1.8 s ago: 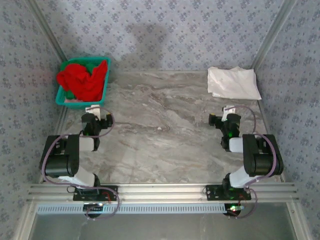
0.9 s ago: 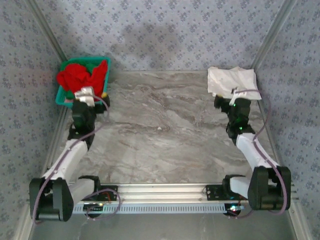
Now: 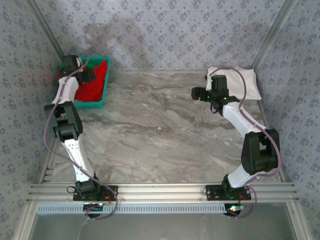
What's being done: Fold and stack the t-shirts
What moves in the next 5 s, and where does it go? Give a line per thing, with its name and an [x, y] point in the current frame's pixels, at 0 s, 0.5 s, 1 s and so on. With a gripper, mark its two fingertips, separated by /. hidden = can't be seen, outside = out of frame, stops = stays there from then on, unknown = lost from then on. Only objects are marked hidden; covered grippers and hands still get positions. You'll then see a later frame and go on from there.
red t-shirt: [84, 82] [87, 79] [103, 63] [152, 95] [165, 103] [165, 103] [165, 104] stops
robot's left gripper: [78, 80]/[91, 75] [83, 72]/[84, 72] [87, 27]/[88, 27] [151, 45]/[166, 48] [127, 89]/[143, 89] [153, 126]/[164, 128] [161, 131]/[162, 131] [141, 120]/[141, 120] [163, 128]/[173, 141] [172, 110]/[184, 124] [163, 109]/[176, 123]
robot's right gripper: [195, 91]/[209, 92] [191, 93]/[206, 93] [191, 90]/[205, 91] [203, 86]/[219, 89] [196, 105]/[209, 108] [179, 121]/[188, 123] [184, 116]/[184, 116] [187, 112]/[187, 112] [185, 105]/[186, 105] [183, 105]/[184, 105] [183, 106]/[183, 106]

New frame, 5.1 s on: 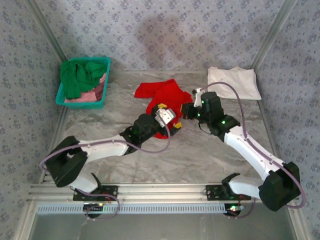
red t-shirt: [163, 106] [162, 104] [153, 122] [148, 131] [148, 125] [149, 128] [157, 136] [170, 134] [172, 133] stops
robot's left gripper: [166, 107]/[179, 122] [177, 105]/[177, 105] [137, 106]/[137, 106] [127, 122]/[127, 122] [121, 116]/[121, 116] [92, 112]/[92, 112] [95, 106]/[95, 106] [109, 104]/[123, 107] [114, 125]/[129, 124] [127, 154]/[138, 152] [130, 160]/[139, 159]
robot's right gripper: [182, 106]/[182, 106] [184, 103]/[186, 103] [195, 100]/[201, 104] [168, 117]/[175, 122] [165, 115]/[165, 115] [201, 98]/[201, 98] [216, 105]/[217, 105] [192, 96]/[200, 99] [201, 111]/[212, 115] [202, 118]/[213, 122] [201, 117]/[212, 121]

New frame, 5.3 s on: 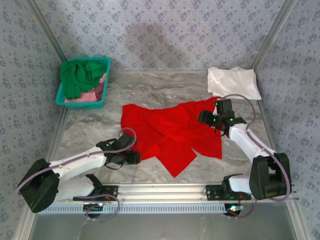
red t-shirt: [173, 133] [173, 132] [173, 132] [173, 131] [172, 130] [153, 138] [148, 140] [163, 133] [162, 121] stops
robot's left gripper: [128, 160]/[137, 159] [134, 158]/[134, 158] [126, 150]/[126, 150] [124, 146]/[124, 146] [116, 137]/[116, 137] [78, 121]/[78, 121] [76, 81]/[76, 81] [110, 71]/[110, 71] [117, 59]/[127, 60] [112, 68]/[125, 67] [124, 129]/[127, 128]
robot's right gripper: [201, 117]/[212, 121] [202, 119]/[213, 123] [215, 145]/[223, 154] [214, 149]/[218, 155] [219, 140]/[219, 140] [235, 122]/[235, 122] [236, 102]/[237, 102] [206, 87]/[206, 87] [195, 65]/[201, 70] [199, 71]/[205, 76] [203, 114]/[203, 114]

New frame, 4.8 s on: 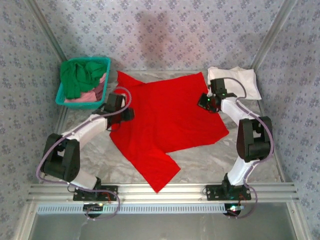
red t-shirt: [162, 121] [160, 120] [149, 119] [149, 119] [152, 119] [162, 116] stops
robot's left gripper: [126, 114]/[131, 113] [119, 129]/[121, 128] [106, 118]/[110, 115] [113, 119]/[118, 117] [120, 125]/[125, 122] [129, 115]/[134, 113] [119, 111]/[126, 108] [111, 158]/[120, 153] [114, 175]/[123, 170] [119, 173]/[125, 169] [120, 168]/[120, 168]
robot's right gripper: [200, 104]/[200, 104] [203, 121]/[203, 121] [183, 129]/[183, 130] [190, 111]/[191, 111] [191, 101]/[192, 101] [205, 98]/[206, 98] [203, 90]/[205, 92] [183, 118]/[192, 119] [186, 128]/[196, 128] [184, 129]/[194, 129] [192, 129]/[201, 131]

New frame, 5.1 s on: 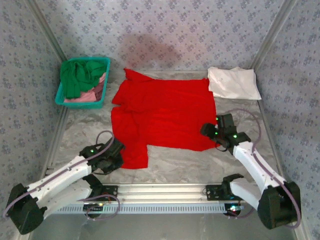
red t-shirt: [162, 115] [162, 115] [162, 115] [162, 115] [162, 115] [162, 115] [162, 111] [162, 109] stops
robot's left gripper: [118, 164]/[118, 164] [115, 163]/[115, 163] [115, 164]/[115, 164] [107, 153]/[107, 153] [102, 153]/[102, 153] [116, 124]/[116, 124] [120, 102]/[120, 102] [121, 101]/[121, 101] [126, 87]/[126, 87] [125, 88]/[125, 88] [122, 89]/[122, 89]
robot's right gripper: [203, 130]/[213, 134] [215, 142]/[222, 150] [216, 144]/[217, 145] [219, 143]/[219, 143] [221, 145]/[221, 145] [219, 133]/[220, 133] [217, 126]/[218, 126] [215, 123]/[216, 123] [213, 110]/[216, 113] [211, 124]/[216, 128] [211, 127]/[216, 133]

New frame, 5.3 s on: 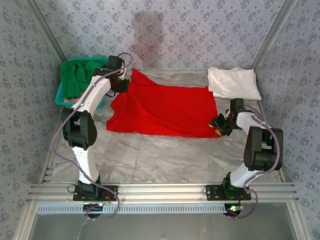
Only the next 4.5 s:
red t-shirt: [162, 108] [162, 108] [162, 108] [163, 112] [162, 118] [162, 118] [162, 113] [162, 110] stops
robot's left gripper: [122, 89]/[122, 89] [122, 89]/[122, 89] [116, 91]/[116, 91] [105, 119]/[105, 119] [101, 145]/[101, 145] [107, 137]/[107, 137] [108, 117]/[108, 117] [112, 103]/[112, 103] [113, 96]/[115, 96] [116, 91]/[124, 90]
robot's right gripper: [210, 125]/[215, 131] [213, 127]/[214, 127] [217, 124]/[217, 124] [217, 141]/[218, 141] [217, 145]/[218, 145] [216, 144]/[216, 144] [216, 134]/[216, 134] [215, 131]/[216, 131] [213, 123]/[217, 126] [216, 107]/[219, 111]

